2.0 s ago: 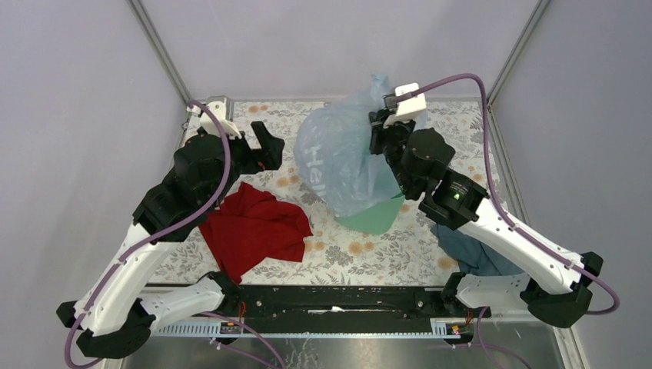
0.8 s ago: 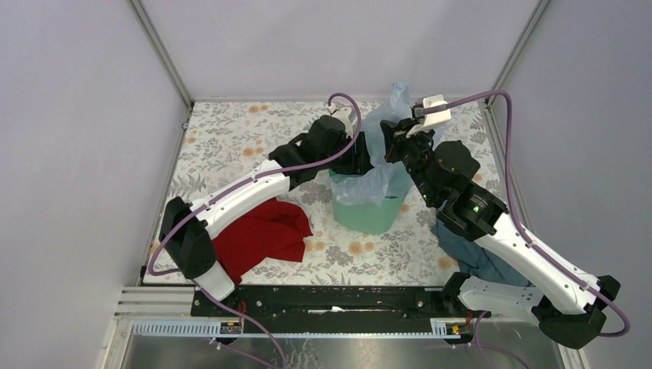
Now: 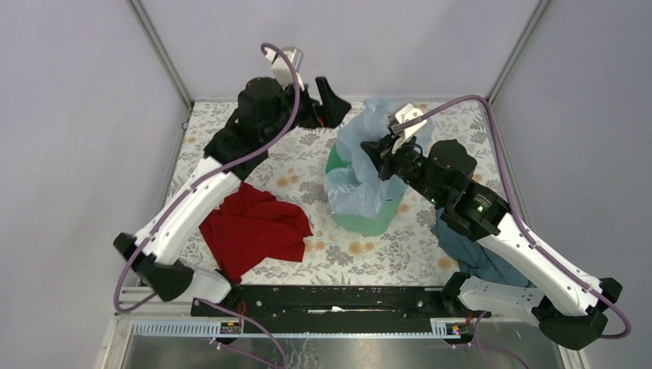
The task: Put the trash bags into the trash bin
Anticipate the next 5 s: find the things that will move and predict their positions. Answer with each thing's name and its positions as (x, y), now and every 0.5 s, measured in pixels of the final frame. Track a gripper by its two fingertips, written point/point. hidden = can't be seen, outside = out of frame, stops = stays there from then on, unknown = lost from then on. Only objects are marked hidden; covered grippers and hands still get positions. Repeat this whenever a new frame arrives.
robot's left gripper: (322, 103)/(351, 105) (388, 108)/(406, 113) (372, 145)/(385, 149) (349, 104)/(374, 107) (332, 152)/(355, 165) (353, 175)/(376, 188) (359, 152)/(369, 156) (351, 167)/(373, 176) (319, 152)/(349, 162) (334, 160)/(354, 172) (342, 158)/(355, 165)
robot's right gripper: (362, 142)/(362, 142) (348, 153)/(348, 153) (366, 152)/(366, 152) (384, 145)/(384, 145) (389, 136)/(389, 136) (389, 133)/(389, 133) (389, 135)/(389, 135) (385, 141)/(385, 141) (377, 147)/(377, 147) (351, 140)/(351, 140) (351, 143)/(351, 143)

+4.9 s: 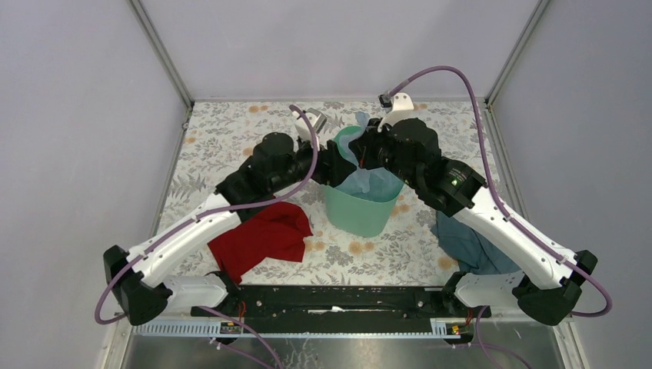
robot's left gripper: (339, 157)/(356, 165) (346, 152)/(346, 152) (339, 157)/(339, 157) (338, 156)/(338, 156) (312, 161)/(336, 162) (329, 122)/(359, 137) (341, 127)/(346, 129) (302, 141)/(302, 141) (303, 160)/(303, 160) (300, 160)/(300, 160) (297, 169)/(298, 169)
robot's right gripper: (351, 143)/(351, 143) (350, 147)/(373, 144) (358, 155)/(387, 150) (342, 153)/(367, 149) (358, 156)/(358, 156) (357, 160)/(357, 160) (360, 160)/(360, 160) (417, 174)/(417, 174) (388, 193)/(414, 194) (386, 196)/(393, 197) (412, 202)/(412, 202)

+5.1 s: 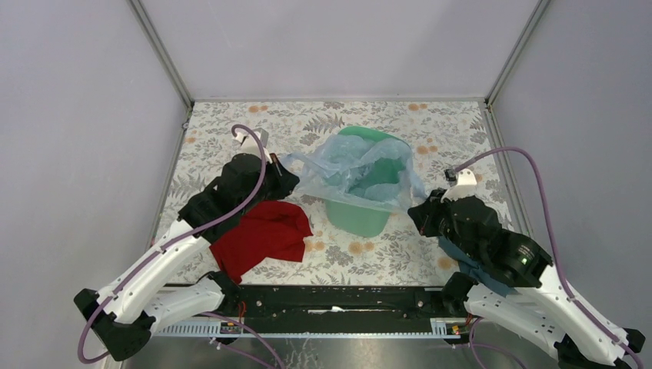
robot's left gripper: (297, 177)/(297, 177) (301, 190)/(308, 188) (271, 186)/(299, 186) (288, 148)/(316, 162) (311, 159)/(337, 173) (324, 157)/(328, 159) (326, 128)/(327, 128) (327, 112)/(328, 112) (322, 134)/(322, 134) (306, 144)/(319, 142) (275, 141)/(305, 138)
robot's right gripper: (409, 209)/(410, 209) (406, 210)/(421, 212) (398, 217)/(426, 209) (396, 182)/(429, 175) (405, 167)/(426, 165) (413, 153)/(416, 153) (417, 143)/(417, 143) (417, 138)/(418, 138) (412, 138)/(418, 138) (408, 152)/(428, 153) (412, 157)/(444, 158)

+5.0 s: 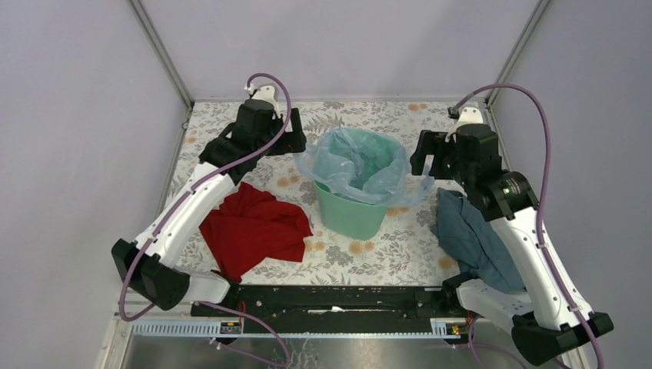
translucent blue trash bag: (362, 167) (356, 165) (351, 161) (351, 160) (353, 159) stops
robot's left gripper: (274, 141)/(304, 138) (290, 178)/(302, 177) (293, 187)/(306, 185) (273, 184)/(299, 177) (283, 196)/(307, 189) (288, 206)/(309, 200) (295, 211)/(314, 204) (299, 214)/(318, 208) (307, 218)/(328, 213) (291, 217)/(315, 212) (284, 198)/(308, 191)
robot's right gripper: (412, 159)/(443, 160) (395, 173)/(416, 175) (391, 158)/(416, 160) (404, 167)/(433, 173) (414, 168)/(443, 174) (409, 167)/(437, 175) (385, 186)/(397, 190) (390, 192)/(410, 199) (415, 163)/(445, 170) (401, 123)/(434, 122) (356, 144)/(376, 138)

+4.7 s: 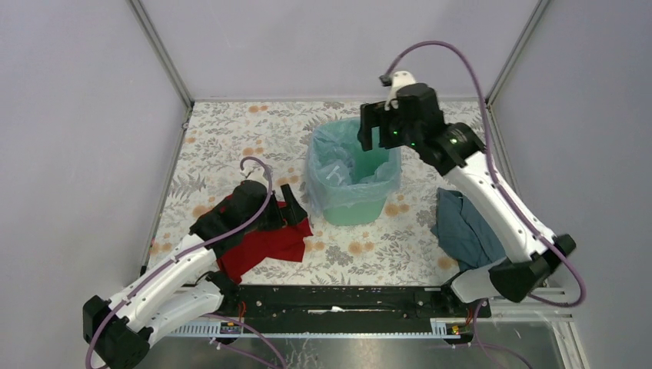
robot's left gripper: (280, 218)/(306, 213) (296, 196)/(318, 190) (301, 196)/(322, 191) (305, 197)/(325, 192) (306, 198)/(327, 193) (306, 201)/(327, 196) (307, 203)/(328, 198) stops
robot's right gripper: (361, 135)/(390, 129) (340, 159)/(360, 152) (326, 176)/(351, 167) (350, 142)/(361, 140) (333, 150)/(357, 144) (353, 147)/(376, 142) (342, 155)/(361, 151) (344, 155)/(372, 149) (339, 181)/(365, 176) (337, 181)/(363, 176) (353, 165)/(382, 159)

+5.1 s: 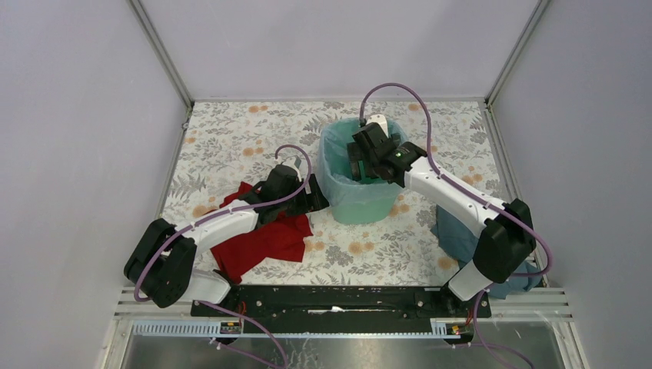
robot's left gripper: (308, 208)/(328, 203) (307, 208)/(328, 204) (308, 207)/(329, 203) (308, 206)/(329, 202) (310, 202)/(331, 198) (308, 192)/(331, 189) (305, 193)/(329, 190) (305, 192)/(329, 189) (310, 198)/(332, 194) (312, 185)/(334, 182) (305, 177)/(329, 173)
robot's right gripper: (361, 171)/(390, 165) (345, 157)/(374, 153) (342, 154)/(370, 150) (356, 144)/(384, 139) (347, 168)/(374, 164) (342, 176)/(368, 174) (343, 186)/(369, 182) (351, 157)/(380, 153) (368, 147)/(400, 141) (431, 146)/(461, 152) (405, 167)/(430, 172)

